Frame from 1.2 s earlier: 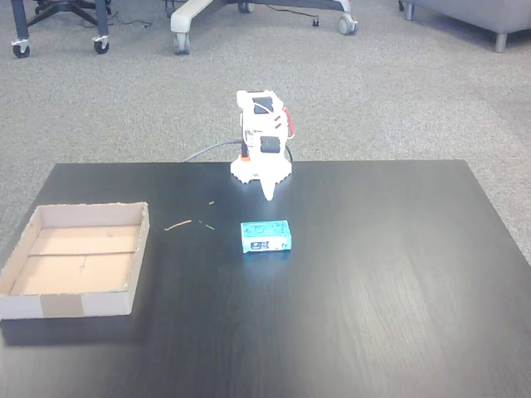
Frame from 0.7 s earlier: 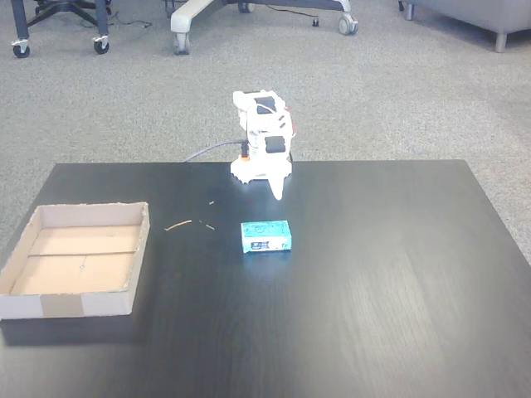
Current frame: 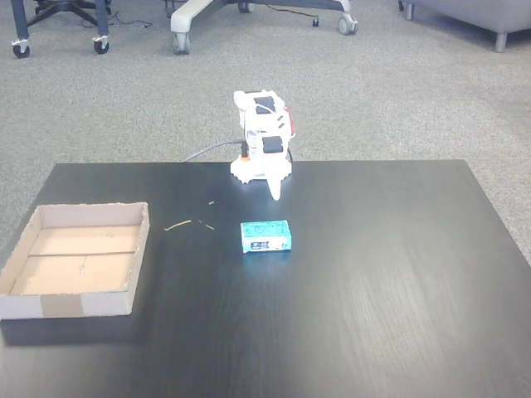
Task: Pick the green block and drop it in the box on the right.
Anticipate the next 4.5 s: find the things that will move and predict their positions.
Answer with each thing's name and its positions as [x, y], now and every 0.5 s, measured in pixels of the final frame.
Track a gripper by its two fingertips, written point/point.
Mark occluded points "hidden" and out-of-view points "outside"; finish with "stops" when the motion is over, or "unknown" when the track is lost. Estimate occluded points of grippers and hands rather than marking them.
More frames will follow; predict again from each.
green rectangular block: [266, 236] [266, 236] [264, 237] [252, 238] [238, 220] [182, 171] [113, 185] [105, 240] [106, 251] [106, 251]
white robot gripper: [276, 200]/[275, 197] [280, 203]/[272, 196] [290, 233]/[277, 216] [278, 255]/[272, 234] [264, 234]/[261, 215] [202, 183]/[209, 177] [122, 201]/[142, 197] [99, 219]/[130, 221] [200, 133]/[216, 137] [241, 143]/[246, 145]

